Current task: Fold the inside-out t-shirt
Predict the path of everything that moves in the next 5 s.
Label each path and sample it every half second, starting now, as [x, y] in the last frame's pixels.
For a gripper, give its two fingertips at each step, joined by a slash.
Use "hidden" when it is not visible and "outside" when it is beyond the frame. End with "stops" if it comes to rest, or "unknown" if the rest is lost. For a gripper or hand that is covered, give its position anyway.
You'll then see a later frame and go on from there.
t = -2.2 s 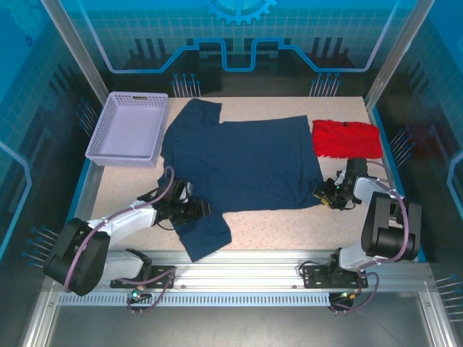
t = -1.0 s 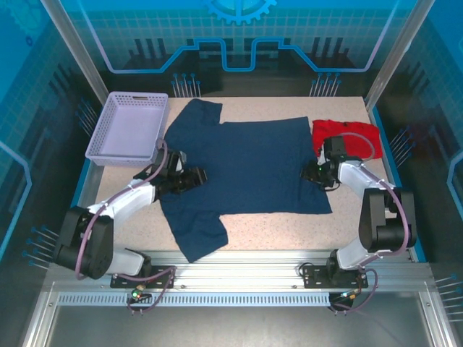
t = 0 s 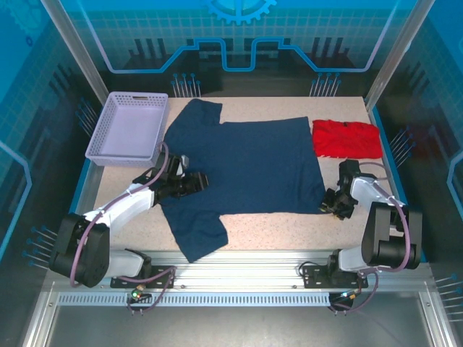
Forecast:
robot's left gripper: [190, 188]/[205, 183] [190, 188]/[205, 184] [191, 191]/[206, 187] [191, 191]/[206, 187] [191, 192]/[206, 188] [190, 191]/[204, 188] [189, 191]/[204, 188] [189, 190]/[204, 187] [191, 191]/[206, 188] [191, 193]/[206, 190] [185, 216]/[200, 212]
robot's right gripper: [324, 210]/[333, 215] [325, 205]/[330, 208] [324, 206]/[332, 211] [324, 206]/[332, 211] [321, 142]/[334, 148] [325, 140]/[334, 147] [333, 137]/[343, 144] [326, 178]/[338, 184] [321, 209]/[332, 215] [323, 208]/[330, 212] [325, 205]/[326, 206]

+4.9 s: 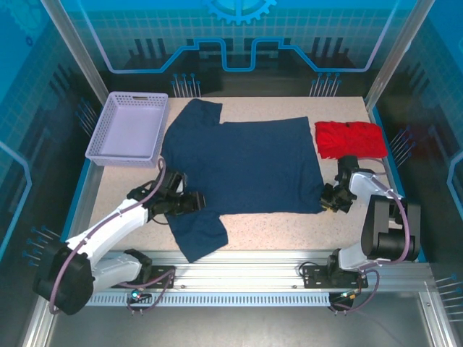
navy blue t-shirt: [234, 172] [234, 172] [234, 172] [234, 171] [234, 169] [234, 168] [235, 158] [235, 153] stops
robot's left gripper: [187, 208]/[201, 204] [177, 246]/[192, 243] [180, 256]/[192, 253] [189, 253]/[193, 252] [190, 246]/[190, 246] [188, 219]/[188, 219] [189, 178]/[189, 178] [187, 159]/[187, 159] [184, 155]/[185, 155] [182, 152]/[182, 152] [180, 148]/[181, 148]
robot's right gripper: [325, 206]/[326, 207] [322, 203]/[322, 203] [321, 202]/[322, 202] [321, 202]/[322, 202] [323, 201]/[323, 202] [321, 194]/[322, 195] [320, 170]/[321, 171] [319, 164]/[321, 165] [319, 160]/[321, 160] [316, 155]/[317, 156] [314, 152]/[315, 152]

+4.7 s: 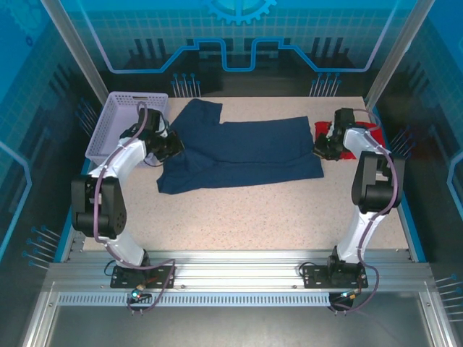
navy blue t-shirt: [234, 150] [234, 149] [234, 149] [234, 148] [234, 147] [234, 148] [236, 154] [239, 163] stops
robot's left gripper: [181, 150]/[181, 149] [181, 149]/[181, 149] [181, 151]/[181, 151] [181, 146]/[181, 146] [179, 143]/[179, 142] [170, 154]/[181, 147] [175, 181]/[185, 174] [179, 188]/[191, 183] [192, 180]/[204, 175] [199, 174]/[201, 173] [205, 156]/[205, 156]
robot's right gripper: [315, 153]/[316, 153] [314, 150]/[315, 151] [310, 144]/[315, 147] [301, 149]/[307, 151] [306, 159]/[311, 161] [303, 159]/[310, 161] [313, 172]/[319, 174] [312, 176]/[320, 178] [299, 172]/[307, 172] stops

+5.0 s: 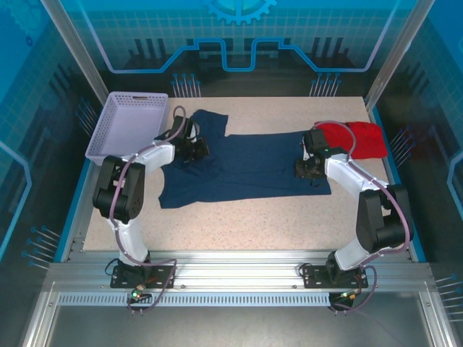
navy blue t-shirt: [239, 163] [239, 163] [239, 163] [239, 163] [239, 163] [239, 163] [239, 174] [239, 181] stops
robot's left gripper: [205, 153]/[206, 153] [201, 146]/[211, 143] [187, 165]/[198, 162] [189, 158]/[194, 157] [184, 143]/[191, 141] [178, 158]/[189, 153] [183, 192]/[194, 186] [174, 194]/[187, 186] [189, 127]/[203, 121] [196, 124]/[208, 120] [205, 126]/[208, 125]
robot's right gripper: [299, 172]/[307, 172] [299, 171]/[308, 172] [298, 172]/[307, 172] [299, 172]/[307, 172] [299, 172]/[307, 172] [301, 169]/[310, 170] [309, 188]/[319, 189] [312, 199]/[325, 202] [299, 154]/[318, 159] [299, 155]/[317, 159] [299, 152]/[316, 156]

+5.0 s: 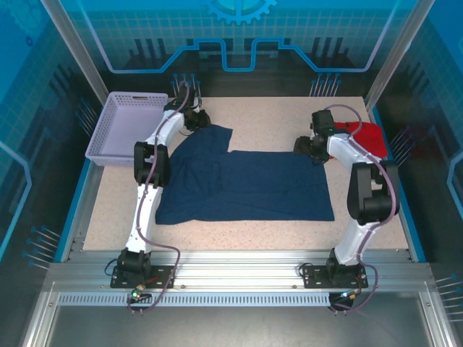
robot's left gripper: [205, 126]/[208, 125] [201, 125]/[202, 125] [195, 124]/[195, 124] [195, 124]/[195, 124] [196, 124]/[196, 124] [196, 124]/[196, 124] [194, 115]/[195, 115] [195, 116]/[195, 116] [190, 114]/[190, 114] [187, 143]/[187, 143] [185, 162]/[186, 162]
robot's right gripper: [299, 151]/[316, 155] [301, 151]/[317, 154] [301, 150]/[317, 153] [303, 147]/[317, 152] [308, 145]/[313, 147] [310, 145]/[310, 145] [311, 140]/[311, 140] [310, 140]/[311, 140] [316, 141]/[316, 141] [320, 159]/[320, 159] [320, 165]/[320, 165]

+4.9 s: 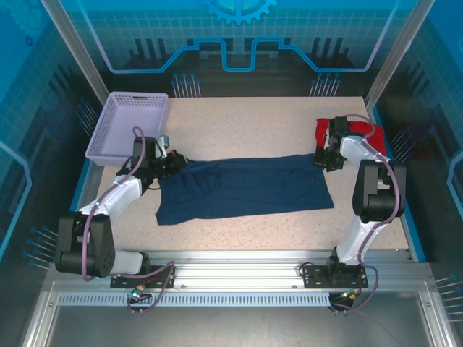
robot's left gripper: [185, 161]/[186, 161] [184, 161]/[185, 161] [184, 174]/[184, 174] [187, 192]/[187, 192] [188, 188]/[197, 184] [192, 186]/[202, 182] [212, 191]/[216, 190] [181, 189]/[193, 185] [193, 189]/[199, 187] [211, 195]/[212, 194] [199, 191]/[211, 191]
robot's right gripper: [320, 165]/[320, 165] [322, 163]/[322, 163] [323, 169]/[323, 169] [301, 168]/[310, 169] [283, 163]/[291, 164] [283, 164]/[292, 164] [283, 164]/[292, 164] [283, 164]/[292, 164] [283, 165]/[292, 165] [282, 165]/[292, 165] [254, 178]/[264, 177]

